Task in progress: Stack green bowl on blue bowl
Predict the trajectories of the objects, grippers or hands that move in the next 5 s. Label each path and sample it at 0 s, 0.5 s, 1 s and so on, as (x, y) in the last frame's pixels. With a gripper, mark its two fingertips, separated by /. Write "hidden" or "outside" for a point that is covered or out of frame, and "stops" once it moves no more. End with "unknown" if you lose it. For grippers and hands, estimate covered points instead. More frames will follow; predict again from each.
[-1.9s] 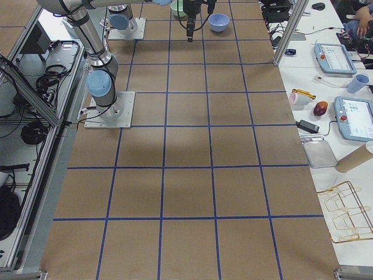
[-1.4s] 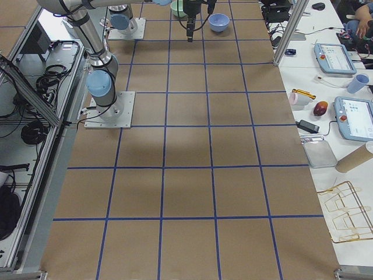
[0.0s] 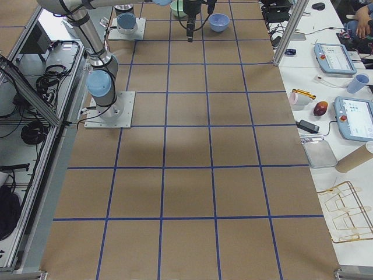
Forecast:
robot's left gripper: outside outside outside outside/(182, 0) (182, 1)/(181, 5) (179, 4)/(178, 7) (177, 7)/(177, 10) (177, 8)/(177, 11) (177, 10)/(177, 13) stops

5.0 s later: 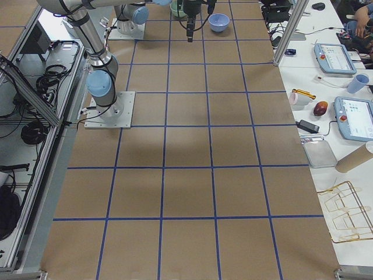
green bowl: (180, 9) (180, 9) (180, 9) (180, 8) hidden hidden (204, 2) (210, 4) (216, 7) (220, 11) (220, 16)
robot's left gripper: (178, 12)/(178, 12) (178, 12)/(178, 12) (178, 11)/(178, 12) (177, 11)/(177, 11) (180, 7)/(180, 7) (189, 3)/(189, 3) (199, 5)/(199, 5) (209, 9)/(209, 9) (213, 11)/(213, 11) (214, 13)/(215, 13) (214, 13)/(215, 14)

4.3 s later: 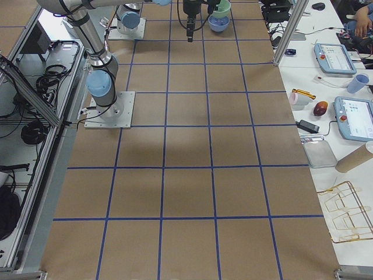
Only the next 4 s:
green bowl: (220, 9) (220, 14) (220, 18) stops
robot's left gripper: (214, 12)/(214, 12) (214, 13)/(215, 14) (213, 11)/(216, 13) (214, 3)/(216, 8) outside/(211, 3) outside outside stops

